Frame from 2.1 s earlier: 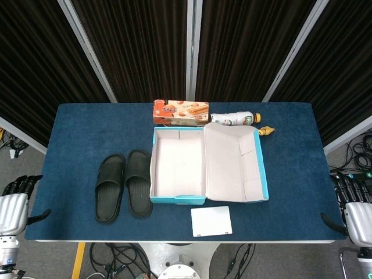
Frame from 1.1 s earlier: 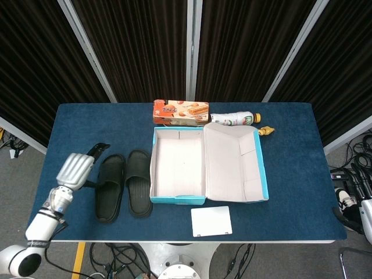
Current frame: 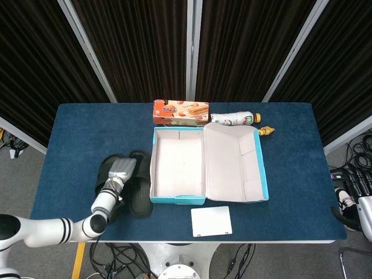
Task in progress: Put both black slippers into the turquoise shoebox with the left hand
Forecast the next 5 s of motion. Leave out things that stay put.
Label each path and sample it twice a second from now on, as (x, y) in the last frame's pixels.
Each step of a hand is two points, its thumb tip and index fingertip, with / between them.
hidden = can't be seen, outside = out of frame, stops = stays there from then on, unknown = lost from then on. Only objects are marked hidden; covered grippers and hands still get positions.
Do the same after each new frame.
black slipper: (139, 183) (136, 188) (131, 173) (156, 158) (181, 155) (187, 158) (189, 164) stops
yellow rubber chicken: (260, 132) (260, 132) (260, 132) (260, 132) (260, 132) (261, 132) (261, 133) (262, 141) stops
left robot hand: (135, 179)/(144, 156) (131, 181)/(140, 160) (125, 166)/(133, 144) (146, 153)/(154, 124) (172, 150)/(179, 122) (178, 155)/(185, 128) (180, 161)/(188, 135) (179, 162)/(186, 137) (178, 163)/(185, 137) (180, 162)/(184, 132) (179, 159)/(184, 124)
right robot hand: (332, 208)/(339, 169) (332, 207)/(340, 168) (332, 206)/(341, 167) (335, 205)/(344, 166) (337, 204)/(347, 164) (338, 203)/(348, 164) (338, 203)/(348, 164) (338, 203)/(348, 164) (338, 203)/(348, 164) (339, 204)/(349, 165) (339, 205)/(349, 167)

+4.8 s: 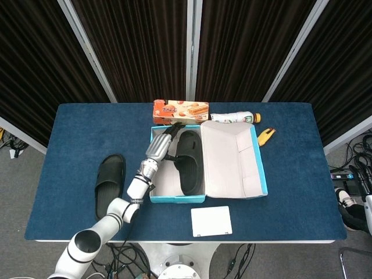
black slipper: (110, 188) (110, 188) (110, 188) (110, 188) (110, 188) (109, 183) (122, 165) (157, 154) (167, 153) (167, 157) (167, 160)
left robot hand: (181, 160)/(185, 125) (178, 158)/(183, 123) (131, 163)/(142, 128) (105, 178)/(114, 148) (103, 183)/(110, 160) (101, 176)/(105, 155) (111, 160)/(115, 137) (147, 151)/(149, 126) (157, 152)/(161, 127) (157, 155)/(161, 131) (158, 158)/(162, 135)
right robot hand: (339, 205)/(349, 166) (339, 206)/(349, 167) (337, 206)/(347, 167) (335, 205)/(343, 166) (334, 205)/(342, 166) (334, 205)/(342, 166) (334, 205)/(342, 166) stops

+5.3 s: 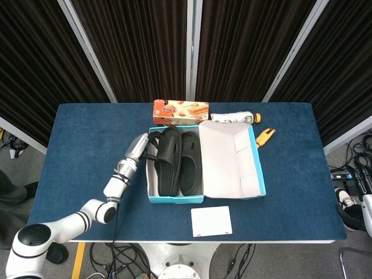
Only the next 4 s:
left robot hand: (160, 160)/(164, 137) (160, 163)/(165, 136) (159, 161)/(163, 126) (154, 166)/(164, 131) (165, 168)/(176, 136) (161, 169)/(170, 137) (153, 167)/(161, 137) (123, 153)/(126, 122) (55, 185)/(47, 155)
right robot hand: (336, 205)/(346, 166) (337, 206)/(347, 167) (337, 207)/(348, 168) (337, 207)/(346, 168) (338, 207)/(348, 169) (338, 207)/(350, 169) (339, 207)/(350, 169) (339, 207)/(350, 170) (328, 209)/(337, 171)

